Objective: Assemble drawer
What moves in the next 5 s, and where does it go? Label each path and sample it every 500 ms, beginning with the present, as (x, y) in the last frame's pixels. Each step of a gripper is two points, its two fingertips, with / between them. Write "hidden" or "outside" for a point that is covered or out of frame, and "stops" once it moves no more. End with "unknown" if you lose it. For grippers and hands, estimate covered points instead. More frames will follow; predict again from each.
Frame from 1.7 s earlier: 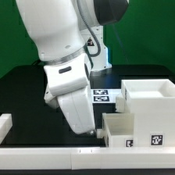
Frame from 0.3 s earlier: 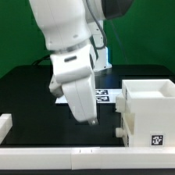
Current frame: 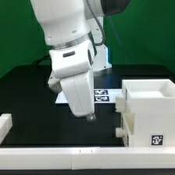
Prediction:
gripper: (92, 118)/(91, 103) (90, 118)/(90, 103) (84, 95)/(94, 85) (86, 93)/(97, 84) (110, 81)/(130, 75) (124, 80)/(145, 75) (142, 78)/(167, 73) (139, 80)/(164, 75) (148, 86)/(173, 82) (144, 92)/(170, 90) (150, 102)/outside

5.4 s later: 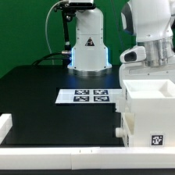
white drawer with knob: (139, 102) (143, 103) (136, 99) (111, 92) (98, 92) (94, 92) (95, 94) (95, 96) (92, 96) (83, 101) (83, 103)
gripper: (155, 101)/(169, 100) (161, 101)/(163, 100) (156, 91)/(157, 91) (117, 82)/(118, 81) (112, 83)/(113, 83) (103, 83)/(104, 82) (99, 84)/(100, 83) (99, 86)/(99, 86) (90, 87)/(90, 87) (77, 93)/(77, 93) (70, 97)/(71, 96)

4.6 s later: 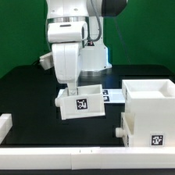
white drawer with knob: (81, 102) (83, 104) (85, 105) (88, 107) (94, 107) (98, 109) (101, 109) (105, 112) (109, 113) (112, 116) (119, 116)
gripper: (73, 95)/(73, 94) (71, 97)/(71, 96) (78, 100)/(78, 99) (82, 99)/(83, 99) (88, 96)/(88, 95) (89, 96)/(90, 96) (85, 97)/(85, 97) (92, 100)/(92, 99) (95, 101)/(95, 100) (98, 104)/(98, 103) (109, 102)/(109, 102)

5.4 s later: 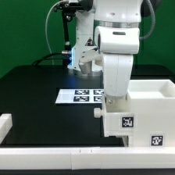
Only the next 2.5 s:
white drawer with knob: (125, 115) (124, 115) (124, 115) (133, 115) (147, 114) (147, 114)
gripper: (110, 103)/(110, 102) (97, 86)/(96, 76) (80, 108)/(80, 94) (93, 109)/(94, 94) (112, 108)/(111, 94) (104, 108)/(104, 94)

